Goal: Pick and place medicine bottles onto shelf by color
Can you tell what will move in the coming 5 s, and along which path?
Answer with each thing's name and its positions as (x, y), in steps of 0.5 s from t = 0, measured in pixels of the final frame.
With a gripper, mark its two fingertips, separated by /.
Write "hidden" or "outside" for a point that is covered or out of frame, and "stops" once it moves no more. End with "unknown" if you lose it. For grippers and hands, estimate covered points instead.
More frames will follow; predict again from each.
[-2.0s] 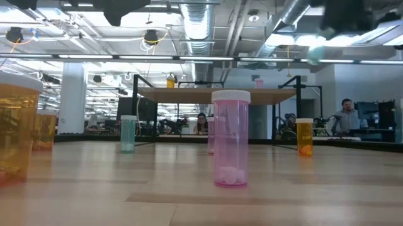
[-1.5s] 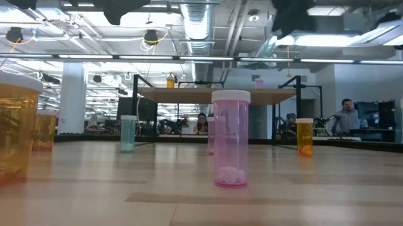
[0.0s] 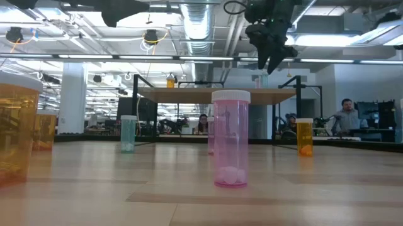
orange pill bottle: (305, 137) (305, 137) (305, 137) (297, 141) (288, 145) (280, 149) (281, 149) (280, 148) (279, 144) (272, 114) (260, 59)
robot's left gripper: (150, 6)/outside (149, 11)/outside (149, 8)/outside (149, 9)/outside (149, 9)/outside (149, 9)/outside (149, 9)/outside (149, 9)/outside (149, 9)/outside (149, 10)/outside (172, 17)/(170, 4)
robot's right gripper: (261, 68)/(270, 73) (279, 44)/(285, 47) (313, 68)/(311, 74) (312, 108)/(313, 112) (312, 120)/(312, 123) (307, 115)/(307, 118) (298, 141)/(299, 143) (290, 157)/(294, 158) (291, 137)/(293, 140) (285, 107)/(286, 113) (275, 36)/(274, 47)

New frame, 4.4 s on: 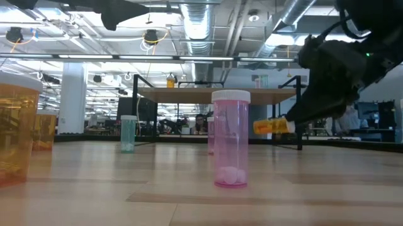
orange pill bottle: (274, 126) (263, 64) (252, 38) (245, 26) (240, 22) (235, 18) hidden hidden hidden hidden hidden
robot's left gripper: (149, 9)/outside (164, 16)/(162, 2) (208, 32)/(208, 23) (229, 25)/(224, 10) (228, 21)/(223, 10) (226, 21)/(224, 16) (224, 17)/(222, 13) outside outside stops
robot's right gripper: (286, 116)/(288, 121) (276, 49)/(276, 59) (269, 23)/(267, 35) (253, 9)/(251, 23) (250, 10)/(249, 24) (251, 8)/(249, 21) outside/(256, 1) outside outside outside outside

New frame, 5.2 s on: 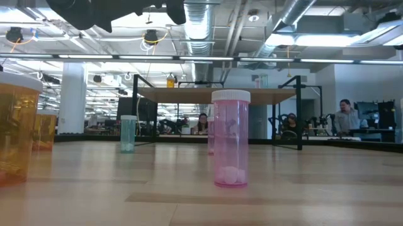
orange pill bottle: hidden hidden hidden (237, 32) (232, 62) (235, 82) stops
robot's left gripper: outside outside (185, 28)/(188, 19) (185, 23)/(187, 13) (185, 23)/(187, 13) (185, 24)/(187, 14) (185, 24)/(187, 14) (185, 24)/(187, 14) (176, 30)/(179, 21) stops
robot's right gripper: outside outside outside (234, 27)/(238, 31) (227, 59)/(232, 61) (230, 80)/(235, 82) (230, 81)/(236, 84) (230, 72)/(238, 76) (245, 32)/(252, 40) (261, 40)/(262, 53) (244, 106)/(248, 109)

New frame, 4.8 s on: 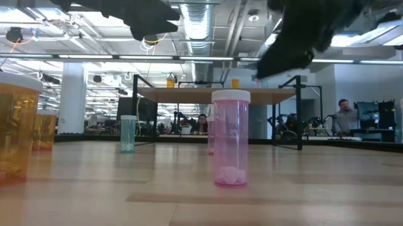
pink pill bottle: (215, 136) (215, 136) (215, 136) (215, 136) (215, 136) (215, 130) (220, 98) (231, 61) (235, 72) (236, 77) (235, 77)
robot's right gripper: (257, 81)/(259, 88) (234, 117)/(239, 121) (228, 119)/(232, 123) (208, 134)/(214, 138) (204, 140)/(209, 143) (206, 139)/(209, 141) (209, 83)/(211, 88) (225, 69)/(230, 73) (229, 82)/(235, 84) (228, 83)/(235, 86) (226, 80)/(233, 85)

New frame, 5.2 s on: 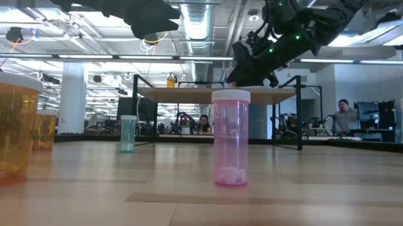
robot's left gripper: (178, 27)/(179, 17) (178, 27)/(179, 17) (178, 27)/(179, 17) (178, 28)/(179, 18) (178, 27)/(179, 17) (178, 29)/(179, 19) (191, 57)/(193, 52) (200, 75)/(203, 73) (201, 74)/(203, 71) (203, 69)/(206, 65) (205, 66)/(207, 61)
robot's right gripper: (227, 82)/(234, 87) (227, 83)/(234, 88) (229, 87)/(237, 92) (235, 77)/(243, 82) (239, 64)/(247, 70) (251, 55)/(257, 59) (267, 56)/(272, 59) (266, 69)/(271, 70) (264, 78)/(269, 77) (267, 78)/(270, 76) (269, 77)/(271, 76)

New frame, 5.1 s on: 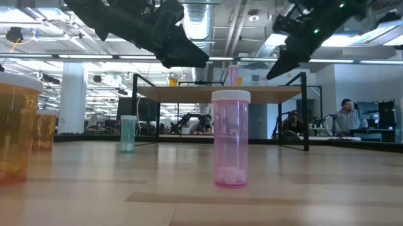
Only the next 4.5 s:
teal pill bottle: (254, 85) (254, 85) (254, 85) (258, 71) (264, 48) (255, 33) (249, 27) (244, 27) (242, 13) (245, 14)
robot's left gripper: (205, 65)/(208, 60) (205, 66)/(207, 61) (205, 66)/(207, 61) (205, 66)/(207, 61) (218, 15)/(219, 6) (214, 6)/outside (225, 15)/(233, 6) (227, 25)/(235, 19) (225, 33)/(233, 28) (225, 33)/(233, 29)
robot's right gripper: (265, 81)/(268, 80) (257, 87)/(261, 86) (258, 88)/(260, 88) (263, 67)/(265, 69) (276, 35)/(275, 41) (270, 16)/(268, 26) (260, 25)/(259, 34) (255, 17)/(254, 27) outside/(245, 6) outside/(242, 10)

